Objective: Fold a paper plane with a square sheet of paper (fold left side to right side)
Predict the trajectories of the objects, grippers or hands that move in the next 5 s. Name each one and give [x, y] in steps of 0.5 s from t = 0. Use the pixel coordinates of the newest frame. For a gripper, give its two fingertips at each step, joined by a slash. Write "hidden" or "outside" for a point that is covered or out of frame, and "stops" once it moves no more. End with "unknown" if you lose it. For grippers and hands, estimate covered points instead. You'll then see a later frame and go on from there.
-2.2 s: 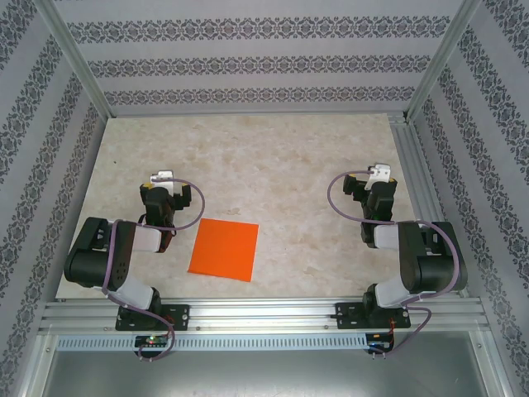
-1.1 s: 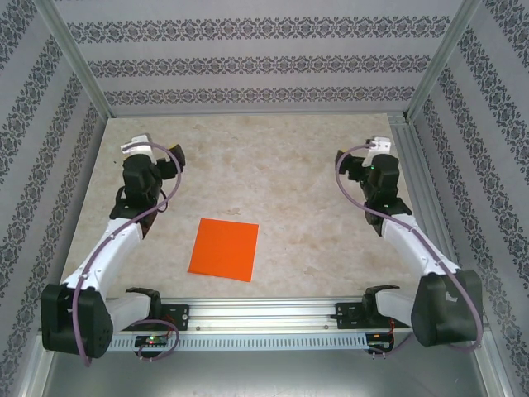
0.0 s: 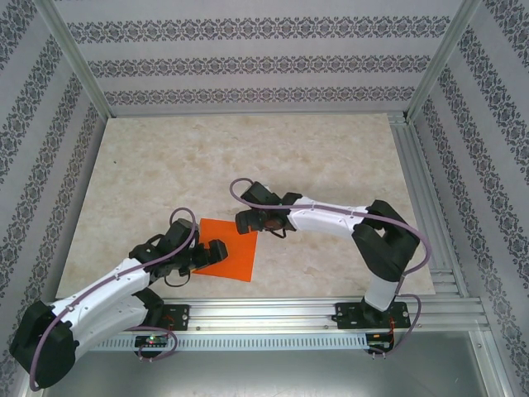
orange paper sheet: [224, 249] [224, 249] [225, 249] [223, 249] [235, 239] [266, 214] [287, 202] [286, 207] [283, 211] [264, 234] [257, 237]
robot's left gripper: [200, 265]/[224, 254] [199, 269]/[223, 257] [199, 269]/[223, 257] [200, 268]/[224, 257] [203, 255]/[227, 246] [222, 219]/[244, 219] [252, 196]/[268, 209] [267, 203]/[267, 204] [259, 214]/[259, 214] [238, 239]/[239, 239] [235, 238]/[236, 238]
robot's right gripper: [243, 225]/[270, 220] [235, 232]/[261, 228] [232, 236]/[256, 232] [224, 243]/[239, 241] [234, 234]/[238, 234] [277, 196]/[279, 195] [292, 200]/[293, 198] [295, 201]/[296, 198] [309, 191]/[322, 188] [302, 218]/[315, 220] [276, 228]/[283, 230]

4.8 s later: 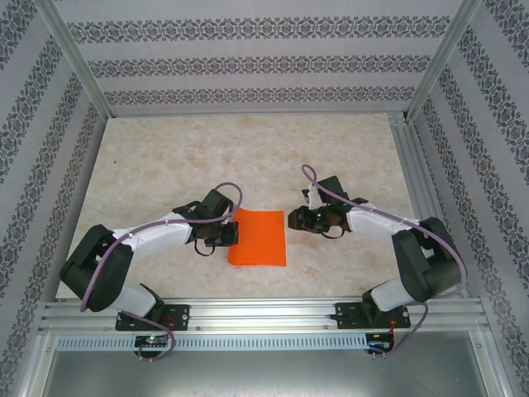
orange paper sheet: [258, 237] [256, 236] [262, 233] [265, 234] [267, 234] stops
robot's left gripper: [235, 241]/[236, 241] [235, 238]/[237, 238] [244, 229]/[255, 228] [256, 232]/[268, 230] [259, 234]/[271, 233] [259, 235]/[271, 233] [260, 235]/[272, 234] [249, 227]/[263, 226] [249, 231]/[264, 231] [255, 234]/[268, 235] [257, 234]/[271, 235]
robot's right gripper: [288, 224]/[296, 226] [275, 228]/[282, 230] [274, 228]/[282, 229] [274, 228]/[282, 229] [281, 220]/[288, 224] [272, 211]/[278, 217] [267, 215]/[270, 218] [274, 216]/[274, 216] [278, 220]/[279, 220] [279, 219]/[285, 222] [283, 218]/[290, 221]

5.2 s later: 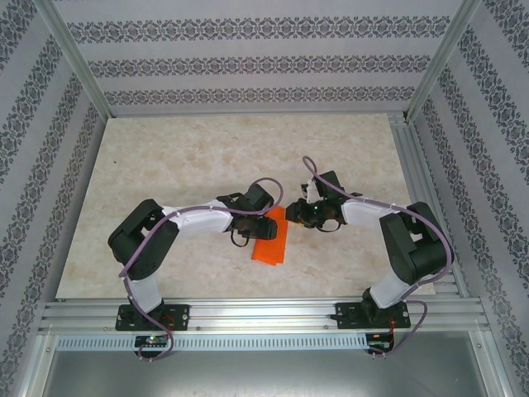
robot's left gripper: [259, 234]/[272, 234] [259, 233]/[272, 234] [256, 225]/[274, 225] [240, 226]/[256, 225] [242, 233]/[258, 231] [247, 233]/[261, 231] [250, 229]/[264, 228] [256, 231]/[267, 230] stops
robot's right gripper: [285, 218]/[290, 221] [279, 220]/[284, 223] [276, 216]/[281, 219] [276, 217]/[281, 219] [276, 217]/[281, 219] [276, 212]/[285, 216] [291, 205]/[302, 211] [294, 212]/[304, 217] [294, 216]/[304, 222] [292, 216]/[302, 221] [288, 218]/[297, 223]

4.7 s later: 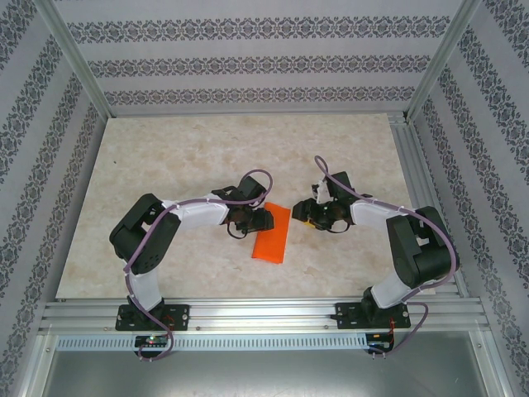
robot's right gripper: [291, 217]/[301, 222] [286, 220]/[293, 225] [282, 221]/[289, 227] [281, 223]/[288, 229] [280, 224]/[287, 230] [279, 225]/[285, 229] [280, 224]/[286, 229] [281, 216]/[288, 222] [280, 216]/[287, 222] [277, 218]/[283, 224] [280, 221]/[281, 221]

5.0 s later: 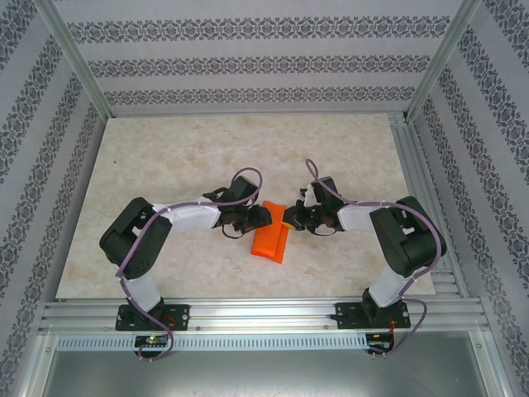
orange paper sheet: [271, 232] [269, 229] [266, 229] [263, 228] [253, 222] [250, 221] [253, 219] [254, 221] stops
robot's left gripper: [258, 227]/[268, 223] [232, 213]/[246, 206] [210, 222]/[225, 214] [210, 222]/[225, 215] [213, 232]/[225, 226] [213, 234]/[226, 228] [215, 232]/[227, 225] [224, 230]/[237, 224] [236, 225]/[249, 220] [242, 227]/[253, 224] [243, 228]/[255, 224]
robot's right gripper: [280, 221]/[281, 222] [269, 213]/[269, 213] [255, 209]/[255, 209] [245, 206]/[245, 206] [238, 203]/[238, 203] [237, 202]/[237, 202] [248, 200]/[248, 200] [258, 206]/[258, 206] [264, 207]/[264, 207] [266, 209]/[267, 209] [270, 212]/[270, 212]

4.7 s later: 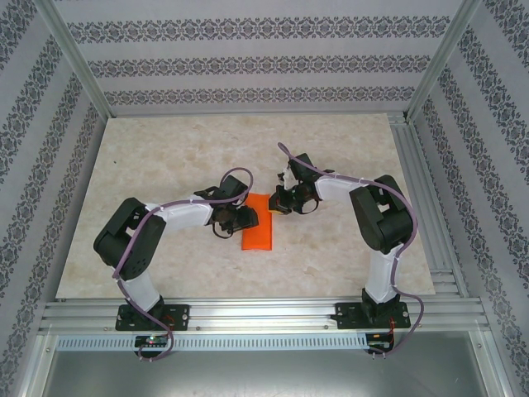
robot's right gripper: [268, 210]/[268, 210] [271, 213]/[271, 213] [270, 213]/[272, 214] [277, 209]/[283, 212] [282, 216]/[286, 218] stops

